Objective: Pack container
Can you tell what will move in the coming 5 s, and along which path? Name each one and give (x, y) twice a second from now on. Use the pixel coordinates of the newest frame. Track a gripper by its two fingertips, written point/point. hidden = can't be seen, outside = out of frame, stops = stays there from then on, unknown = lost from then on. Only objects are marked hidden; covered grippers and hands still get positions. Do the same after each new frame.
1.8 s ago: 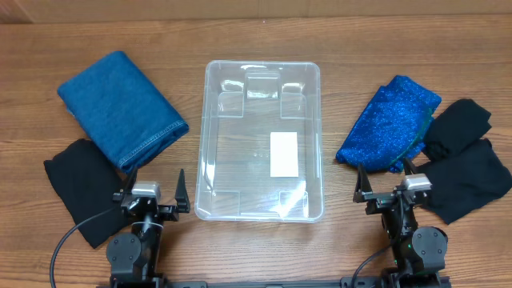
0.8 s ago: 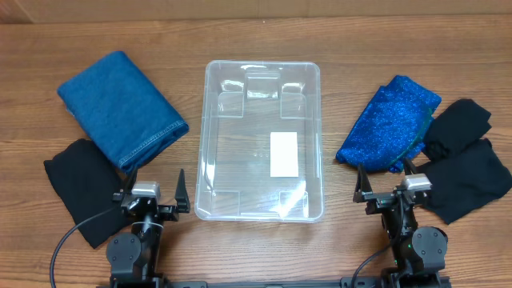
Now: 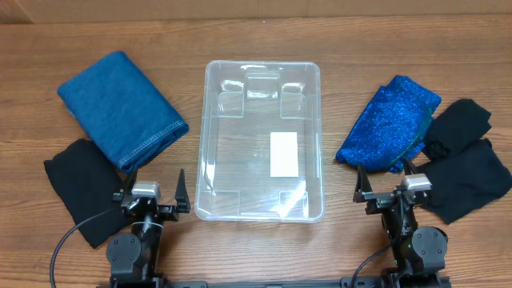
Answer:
blue sequined garment: (390, 124) (390, 124) (390, 124) (390, 124) (390, 124) (390, 124) (391, 125) (387, 122) (378, 119) (317, 104) (260, 127)
robot's left gripper: (138, 169)/(181, 172) (138, 169)/(181, 172) (113, 167)/(161, 163) (110, 161)/(159, 154) stops
robot's right gripper: (361, 165)/(403, 160) (362, 164)/(403, 160) (389, 126)/(434, 135) (413, 118)/(450, 140) (393, 135)/(421, 155) (385, 132)/(410, 150) (396, 139)/(421, 160) (385, 128)/(412, 147) (388, 133)/(389, 134) (345, 82)/(347, 82) (239, 134)/(240, 134)

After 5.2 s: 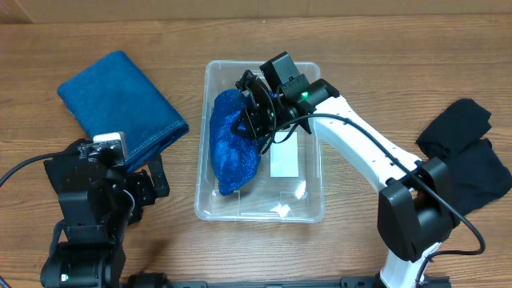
blue sequined garment: (239, 140) (247, 146) (248, 146) (249, 146) (249, 146) (249, 146) (249, 146) (249, 146) (252, 146) (256, 145) (260, 144)
black folded garment: (463, 180) (463, 180) (463, 180) (463, 180) (463, 180) (452, 176) (436, 123) (309, 107) (281, 115) (284, 117) (288, 118)
clear plastic container: (261, 141) (261, 141) (263, 142) (263, 142) (263, 142) (263, 142) (263, 142) (263, 142) (266, 141) (271, 141) (275, 140)
robot's right gripper: (235, 131)/(236, 130) (261, 138)/(296, 131) (467, 89)/(502, 126) (475, 177)/(482, 214) (460, 173)/(467, 205) (447, 190)/(447, 191) (452, 124)/(452, 125) (305, 88)/(305, 87) (278, 106)/(278, 106) (275, 110)/(276, 110) (278, 124)/(308, 112)

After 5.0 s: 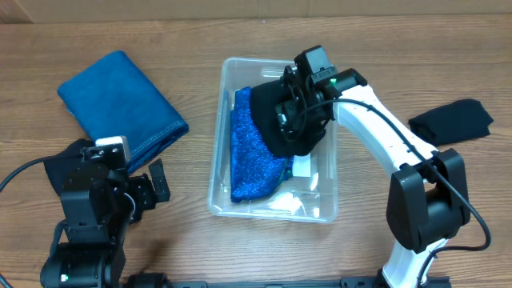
small black folded garment: (451, 123) (451, 123) (451, 123) (451, 123) (451, 123) (451, 123) (446, 121) (430, 119) (352, 142) (290, 163) (297, 172)
robot's right gripper: (278, 124)/(308, 112) (286, 80)/(290, 79) (283, 133)/(283, 133) (459, 60)/(486, 90) (449, 132)/(458, 166) (449, 128)/(455, 160) (446, 111)/(449, 139) (427, 129)/(427, 131) (348, 98)/(350, 98) (290, 166)/(292, 166) (302, 179)/(318, 177)

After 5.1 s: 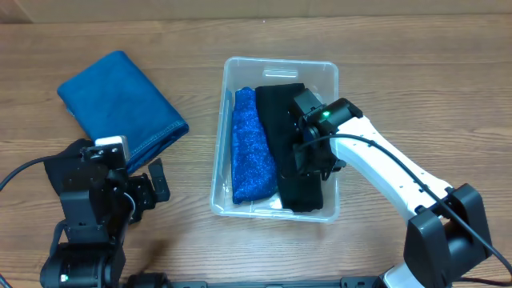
black folded garment: (93, 192) (93, 192) (93, 192) (93, 192) (93, 192) (95, 190) (107, 187) (177, 176) (271, 161) (292, 159) (294, 158)
robot's left gripper: (111, 170)/(159, 163) (111, 170)/(159, 163) (112, 175)/(159, 167) (62, 237)/(89, 195) (54, 242)/(60, 201) (73, 220)/(79, 188) (100, 189)/(100, 188) (115, 157)/(116, 155) (266, 144)/(268, 144) (284, 160)/(287, 158) (291, 157)/(300, 151)
robot's right gripper: (306, 172)/(322, 170) (297, 146)/(297, 145) (289, 121)/(294, 119) (390, 94)/(415, 99) (386, 96)/(410, 101) (383, 96)/(407, 101) (383, 96)/(407, 101) (384, 96)/(408, 101) (399, 97)/(422, 104) stops

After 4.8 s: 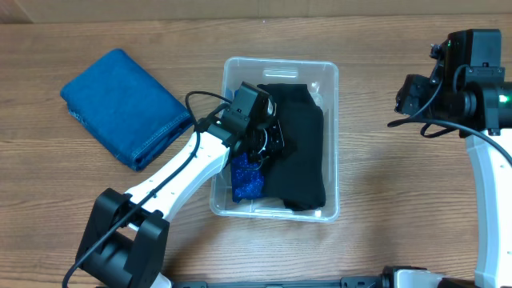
folded blue jeans: (126, 109) (126, 109) (126, 109) (126, 109) (126, 109) (126, 109) (126, 109) (126, 109) (144, 97) (158, 101) (185, 95)
robot's left gripper: (289, 152)/(294, 149) (270, 170)/(287, 161) (280, 123)/(283, 123) (287, 153)/(288, 153) (255, 136)/(276, 143) (72, 143)/(104, 109) (91, 158)/(110, 131) (97, 151)/(113, 127) (113, 128)/(125, 106) (149, 120)/(150, 115) (116, 88)/(121, 85)

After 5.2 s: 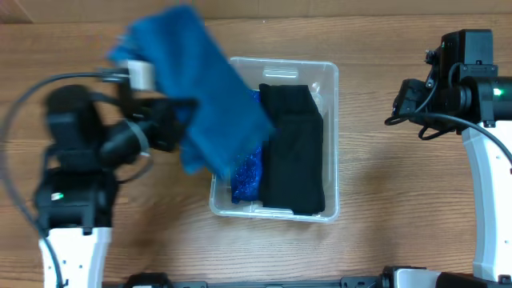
folded blue jeans: (200, 90) (278, 128) (296, 92) (290, 105) (275, 116) (281, 111) (286, 106) (292, 112) (290, 130) (280, 139) (276, 143)
robot's left gripper: (189, 102)/(195, 102) (273, 127)/(278, 130) (291, 90)/(297, 94) (275, 105)/(282, 106) (236, 120)/(241, 120) (239, 117)/(244, 118) (255, 117)/(259, 119) (286, 108)/(289, 110) (278, 133)/(282, 133) (224, 138)/(253, 144) (295, 154)/(295, 154)

